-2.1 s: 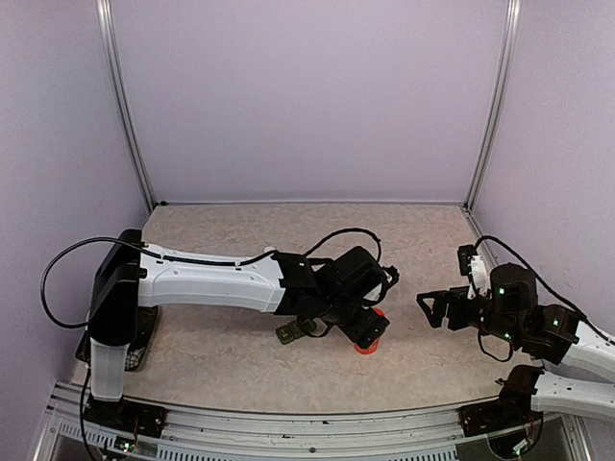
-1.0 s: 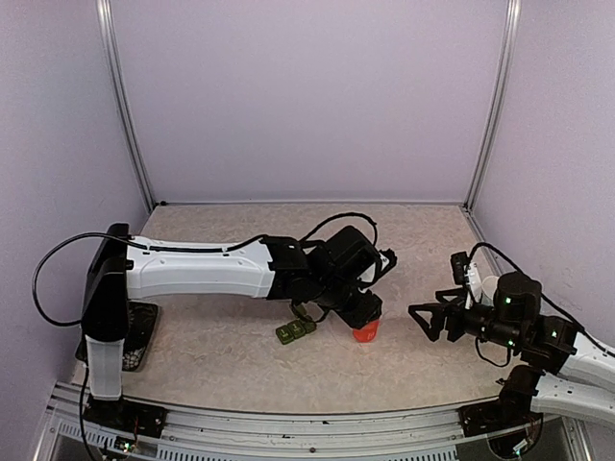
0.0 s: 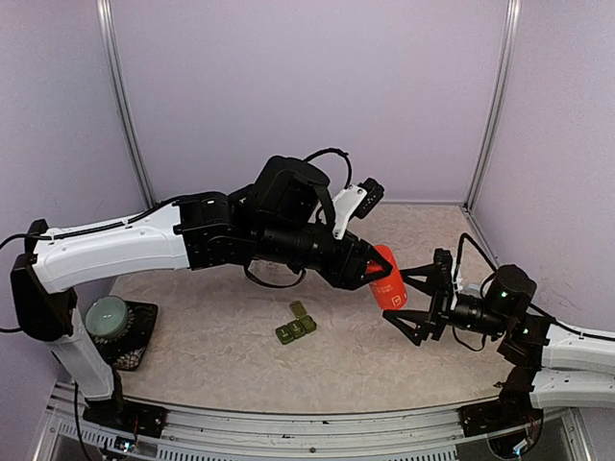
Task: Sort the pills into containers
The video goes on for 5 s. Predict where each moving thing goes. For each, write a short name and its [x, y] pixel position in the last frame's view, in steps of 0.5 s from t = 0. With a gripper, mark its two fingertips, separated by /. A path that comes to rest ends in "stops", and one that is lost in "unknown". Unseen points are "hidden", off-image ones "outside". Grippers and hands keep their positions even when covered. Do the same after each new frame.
red pill bottle: [386, 279] [394, 279] [394, 278] [393, 278] [390, 290] [391, 288] [392, 286] [400, 270] [399, 281] [399, 300] [393, 305]
red bottle cap: [378, 255] [384, 256] [384, 255] [383, 255] [378, 268] [379, 266] [380, 263] [391, 245] [387, 257] [383, 278] [377, 286]
robot's left gripper: [370, 258]/[388, 270] [376, 259]/[394, 270] [377, 258]/[395, 268] [375, 259]/[393, 269] [360, 246]/[384, 272] [382, 260]/[399, 292] [380, 260]/[397, 293] [385, 280]/[394, 323] [367, 257]/[375, 308] [380, 261]/[376, 317] [384, 273]/[370, 324]
robot's right gripper: [385, 314]/[397, 275] [382, 312]/[391, 272] [382, 304]/[389, 274] [380, 300]/[385, 276] [381, 314]/[382, 289] [378, 316]/[374, 294] [383, 308]/[381, 288] [393, 279]/[400, 268] [398, 299]/[391, 281] [406, 325]/[386, 305] [399, 333]/[379, 314]

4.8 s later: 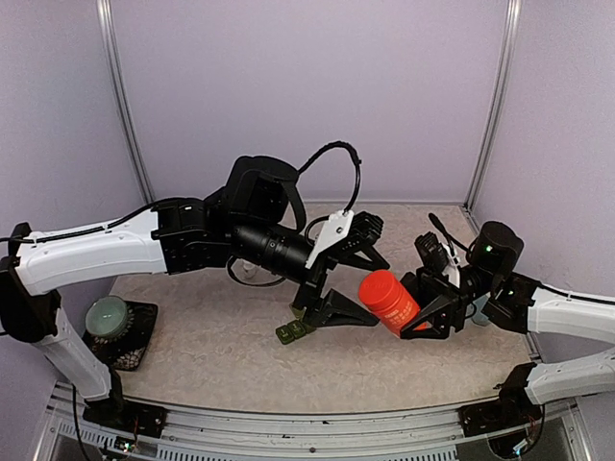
red pill bottle: [394, 305] [391, 304] [391, 302] [391, 293] [388, 269] [381, 265] [373, 268] [375, 266] [383, 261] [371, 277] [369, 271]
red bottle cap: [378, 286] [375, 286] [374, 284] [375, 272] [374, 247] [368, 241] [359, 245] [361, 243] [371, 236] [357, 252] [355, 247]
robot's left gripper: [387, 269]/[376, 321] [378, 269]/[366, 314] [382, 277]/[375, 309] [378, 264]/[379, 290] [368, 240]/[393, 260] [366, 222]/[388, 251] [382, 241]/[394, 274] [372, 239]/[387, 275] [355, 228]/[368, 269] [373, 231]/[385, 265] [378, 236]/[386, 271]
robot's right gripper: [400, 332]/[379, 313] [397, 332]/[377, 313] [397, 331]/[377, 312] [388, 318]/[375, 296] [380, 282]/[384, 260] [370, 291]/[369, 271] [364, 293]/[362, 273] [368, 285]/[368, 267] [382, 268]/[386, 255] [364, 298]/[361, 280] [362, 293]/[359, 275]

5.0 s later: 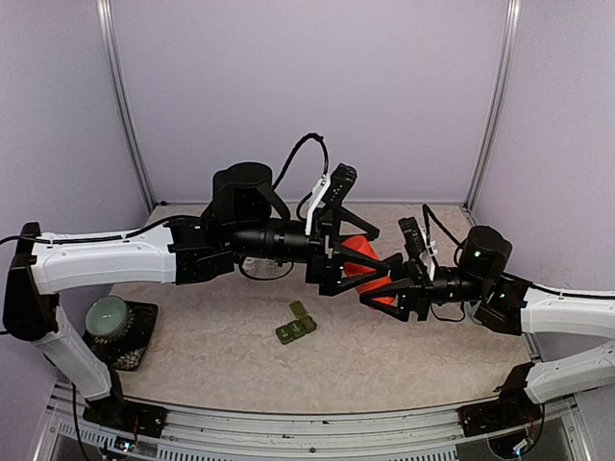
red pill bottle: [368, 272] [386, 254] [397, 251] [395, 269] [387, 277] [384, 272] [383, 267] [391, 261] [397, 259] [385, 275] [362, 298]
red bottle cap: [355, 248] [375, 228] [387, 224] [383, 244] [371, 254] [369, 250] [364, 252] [328, 339] [303, 360] stops
robot's left gripper: [378, 236]/[387, 271] [364, 235]/[376, 270] [353, 229]/[369, 264] [378, 219]/[390, 257] [390, 237]/[393, 276] [389, 246]/[393, 286] [379, 239]/[392, 284] [367, 237]/[385, 281] [283, 253]/[314, 280] [251, 304]/[284, 320] [247, 307]/[279, 316]
robot's right gripper: [362, 294]/[359, 276] [379, 274]/[377, 257] [389, 270]/[389, 253] [390, 294]/[385, 275] [383, 304]/[375, 284] [380, 297]/[374, 278] [378, 289]/[375, 271] [384, 279]/[383, 262] [390, 276]/[391, 260] [378, 290]/[381, 273] [360, 314]/[364, 298]

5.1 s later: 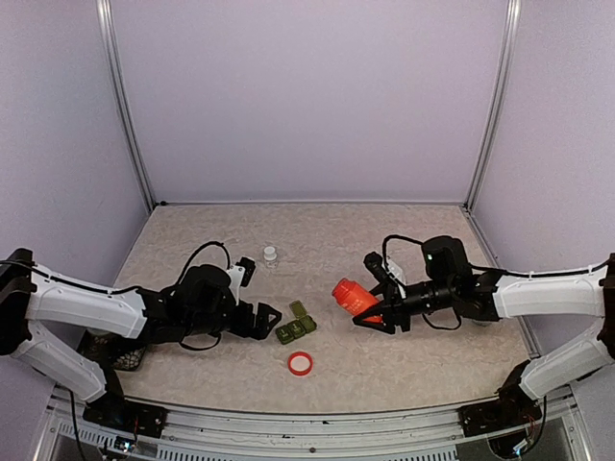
red pill bottle: [358, 302] [333, 312] [331, 318] [328, 317] stops
robot's right gripper: [355, 319]/[359, 304] [331, 327]/[336, 313] [331, 335]/[337, 321] [327, 332]/[333, 319] [329, 339]/[334, 326] stops

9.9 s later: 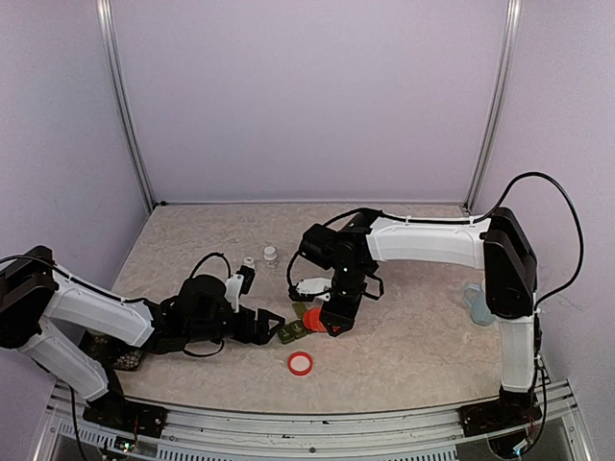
red pill bottle: [323, 321] [324, 319] [326, 317] [326, 316] [324, 316] [324, 316] [324, 314] [326, 317] [326, 314] [328, 312] [330, 311]

